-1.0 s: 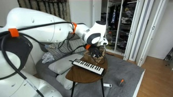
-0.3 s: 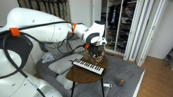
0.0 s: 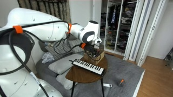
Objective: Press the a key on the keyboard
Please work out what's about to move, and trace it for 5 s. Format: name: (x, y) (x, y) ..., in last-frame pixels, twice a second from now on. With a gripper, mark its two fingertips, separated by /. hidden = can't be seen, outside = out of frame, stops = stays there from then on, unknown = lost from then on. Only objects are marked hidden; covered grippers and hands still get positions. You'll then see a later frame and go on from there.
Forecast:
gripper: (93, 56)/(86, 53) (88, 59)/(82, 56) (85, 63)/(82, 62) (82, 65)/(82, 64) (83, 66)/(82, 66) (84, 66)/(84, 66) (84, 66)/(84, 66) (84, 63)/(84, 63) (87, 61)/(84, 60) (89, 59)/(82, 57) (89, 57)/(82, 55)

